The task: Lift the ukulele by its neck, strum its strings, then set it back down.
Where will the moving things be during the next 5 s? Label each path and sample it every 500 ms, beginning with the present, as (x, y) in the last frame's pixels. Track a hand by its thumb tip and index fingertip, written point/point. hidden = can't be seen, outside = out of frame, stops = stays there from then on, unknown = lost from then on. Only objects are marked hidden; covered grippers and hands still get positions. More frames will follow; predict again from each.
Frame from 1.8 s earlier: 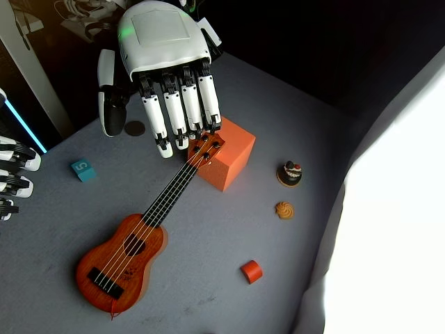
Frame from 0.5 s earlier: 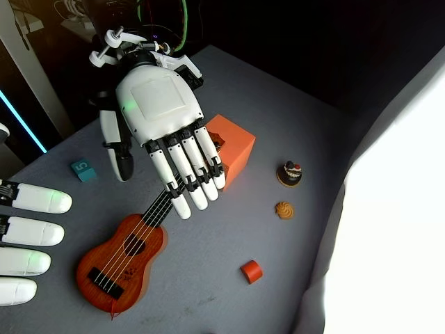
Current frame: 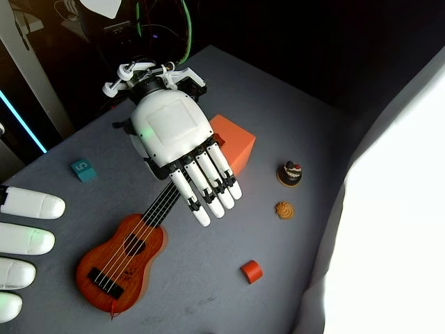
small wooden ukulele: (139, 238) (139, 238) (139, 238) (139, 238) (138, 237) (134, 234) (132, 232) (133, 225) (136, 214) (136, 206) (124, 212)
left robot hand: (3, 130)/(64, 207) (3, 131)/(62, 205) (5, 130)/(66, 200) (7, 130)/(70, 196) (8, 130)/(71, 195) (8, 130)/(71, 194) (8, 129)/(71, 193) (18, 135)/(83, 195) (30, 143)/(96, 198) (47, 154)/(112, 208) (63, 161)/(128, 215)
right robot hand: (163, 178)/(207, 225) (159, 192)/(204, 238) (159, 195)/(203, 240) (160, 198)/(202, 242) (162, 198)/(200, 237) (161, 195)/(189, 221) (161, 193)/(181, 209) (161, 183)/(178, 200) (163, 170)/(177, 188) (163, 159)/(175, 179) (158, 157)/(167, 181)

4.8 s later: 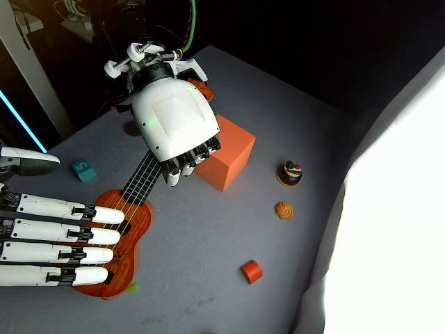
small wooden ukulele: (130, 210) (116, 214) (105, 216) (105, 216) (106, 215) (117, 213) (109, 212) (110, 206) (103, 214) (100, 216) (99, 214)
green pick on a red string: (131, 287) (123, 300) (116, 311) (118, 313) (120, 315) (107, 312) (119, 309) stops
left robot hand: (58, 163)/(124, 216) (69, 159)/(133, 213) (74, 152)/(137, 207) (52, 130)/(119, 188) (31, 109)/(100, 168) (1, 104)/(72, 173) (0, 105)/(71, 173) (0, 105)/(70, 173) (0, 104)/(72, 172) stops
right robot hand: (159, 158)/(170, 181) (156, 156)/(163, 181) (153, 154)/(157, 181) (153, 154)/(157, 181) (152, 154)/(156, 181) (156, 153)/(163, 180) (149, 153)/(154, 179) (143, 150)/(150, 174) (136, 158)/(144, 182) (131, 163)/(139, 186) (129, 165)/(137, 187)

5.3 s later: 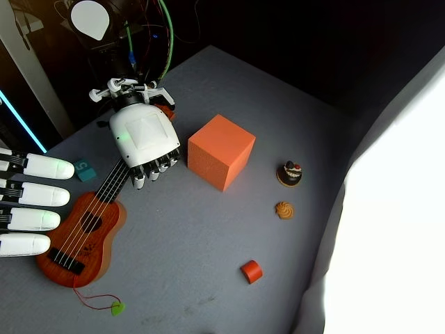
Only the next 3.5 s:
small wooden ukulele: (99, 212) (100, 208) (90, 228) (89, 233) stops
left robot hand: (0, 102)/(74, 170) (0, 102)/(74, 170) (1, 104)/(74, 172) (0, 103)/(74, 170) (2, 107)/(56, 169) (3, 110)/(38, 167) (4, 112)/(28, 165) (3, 109)/(29, 163)
right robot hand: (129, 165)/(137, 185) (129, 162)/(138, 182) (122, 176)/(140, 199) (118, 184)/(147, 221) (105, 185)/(143, 214) (92, 185)/(139, 206) (78, 175)/(132, 195) (62, 150)/(120, 180)

